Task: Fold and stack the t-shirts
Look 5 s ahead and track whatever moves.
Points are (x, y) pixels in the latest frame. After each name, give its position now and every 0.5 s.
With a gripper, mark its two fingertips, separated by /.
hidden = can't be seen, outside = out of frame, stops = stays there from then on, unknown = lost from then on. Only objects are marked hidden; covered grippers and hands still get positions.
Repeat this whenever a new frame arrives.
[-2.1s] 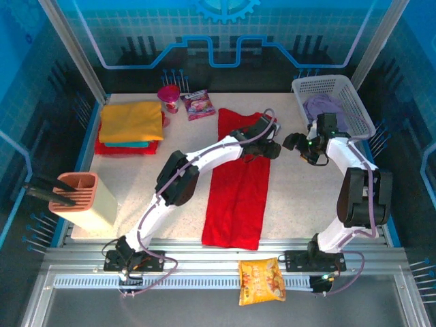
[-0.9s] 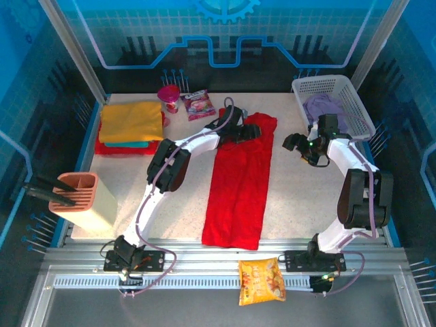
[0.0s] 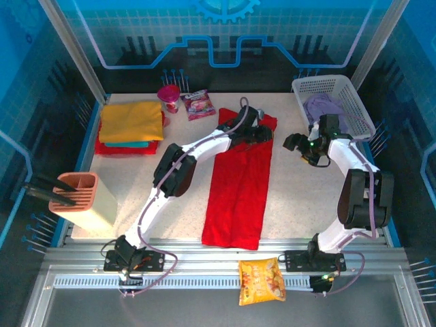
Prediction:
red t-shirt: (240, 179) (241, 179) (241, 178) (241, 178) (242, 175) (244, 168) stops
robot's left gripper: (266, 137)/(270, 136) (267, 149)/(276, 149) (233, 152)/(245, 152) (201, 184)/(214, 182) (202, 182)/(214, 180) (203, 184)/(215, 181) (208, 211)/(219, 209) (214, 223)/(222, 221) (216, 223)/(224, 221) (219, 222)/(219, 222) (216, 220)/(217, 220)
robot's right gripper: (285, 147)/(300, 157) (287, 149)/(303, 160) (272, 171)/(291, 180) (257, 198)/(268, 202) (244, 187)/(256, 190) (244, 166)/(258, 171) (263, 189)/(279, 194) (269, 218)/(281, 222) (266, 222)/(275, 225) (268, 222)/(269, 222) (272, 220)/(278, 223)

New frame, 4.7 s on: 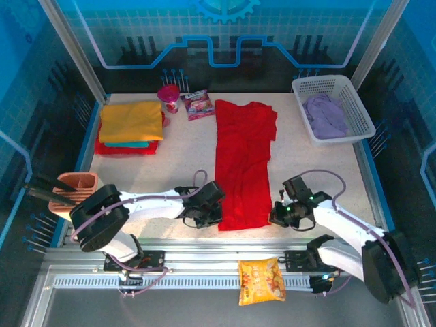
red t-shirt: (244, 165) (244, 165) (244, 165) (244, 165) (244, 165) (244, 165) (244, 165) (244, 165) (244, 167) (244, 160) (244, 152)
robot's left gripper: (218, 221)/(219, 221) (213, 222)/(219, 220) (213, 224)/(220, 222) (217, 222)/(225, 220) (218, 223)/(222, 222) (219, 223)/(221, 223) (220, 223)/(220, 223) (220, 223)/(220, 223) (220, 230)/(220, 230) (219, 197)/(219, 197) (228, 154)/(228, 154)
robot's right gripper: (270, 221)/(271, 221) (268, 220)/(281, 226) (271, 223)/(279, 226) (264, 219)/(272, 222) (262, 222)/(271, 224) (264, 221)/(274, 224) (266, 223)/(273, 225) (263, 224)/(264, 225) (266, 228)/(266, 229) (264, 203)/(265, 204) (261, 161)/(262, 161)

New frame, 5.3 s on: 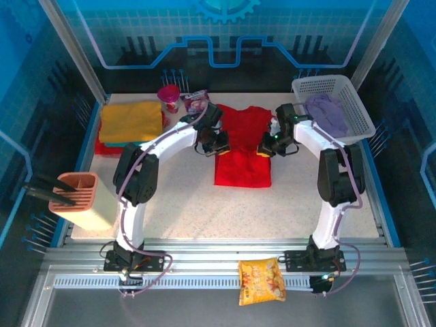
red t-shirt: (244, 147) (244, 146) (244, 146) (244, 146) (244, 146) (244, 146) (244, 154) (241, 173) (239, 172) (239, 164) (238, 160)
robot's left gripper: (227, 151)/(227, 151) (214, 149)/(227, 143) (202, 173)/(215, 168) (214, 178)/(223, 174) (214, 181)/(222, 178) (217, 182)/(221, 180) (217, 183)/(218, 183) (209, 217)/(209, 217) (209, 187)/(209, 187) (214, 160)/(214, 160) (215, 141)/(215, 141)
robot's right gripper: (259, 154)/(259, 154) (254, 140)/(271, 150) (263, 170)/(277, 177) (259, 180)/(273, 186) (262, 181)/(271, 186) (262, 181)/(265, 182) (264, 183)/(264, 183) (268, 215)/(269, 215) (267, 187)/(267, 187) (262, 162)/(262, 162) (256, 146)/(257, 146)

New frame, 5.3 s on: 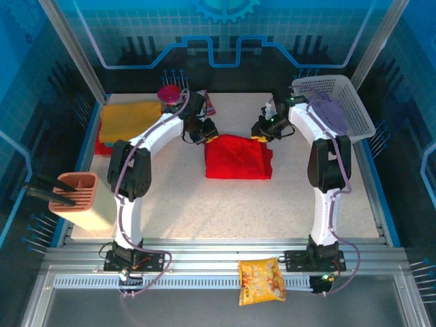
red t-shirt: (238, 157) (238, 157) (238, 157) (238, 157) (238, 157) (238, 157) (238, 157) (238, 157) (237, 156) (220, 145) (182, 123)
robot's left gripper: (213, 139)/(216, 137) (199, 140)/(211, 132) (225, 143)/(234, 137) (204, 144)/(215, 136) (195, 150)/(211, 144) (202, 158)/(215, 153) (204, 159)/(215, 153) (210, 159)/(220, 154) (215, 157)/(216, 156) (208, 135)/(208, 135) (178, 108)/(178, 108)
robot's right gripper: (252, 138)/(256, 140) (247, 132)/(264, 140) (239, 133)/(253, 144) (237, 140)/(250, 151) (242, 130)/(255, 140) (242, 143)/(255, 153) (242, 143)/(255, 153) (244, 144)/(256, 155) (245, 145)/(258, 156) (253, 151)/(266, 162) (254, 156)/(267, 167)

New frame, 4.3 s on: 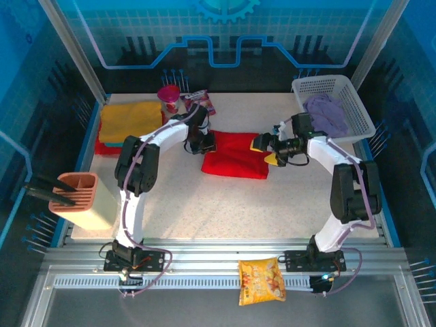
red t-shirt: (236, 155) (197, 132) (176, 119) (166, 112) (156, 105) (146, 104) (139, 109) (130, 112) (131, 116) stops
robot's left gripper: (213, 151)/(213, 151) (192, 116)/(192, 116) (169, 102)/(170, 102) (150, 99)/(151, 99) (145, 93)/(146, 93) (130, 93)/(131, 92) (122, 97)/(123, 97) (103, 106)/(106, 105) (109, 102)/(134, 98) (132, 127)/(155, 123) (139, 155)/(161, 152)
robot's right gripper: (251, 149)/(264, 160) (254, 154)/(267, 165) (253, 159)/(267, 171) (247, 163)/(263, 173) (241, 167)/(258, 175) (239, 170)/(256, 178) (234, 176)/(252, 183) (229, 177)/(248, 183) (230, 177)/(249, 182) (258, 155)/(279, 156) (278, 155)/(301, 151)

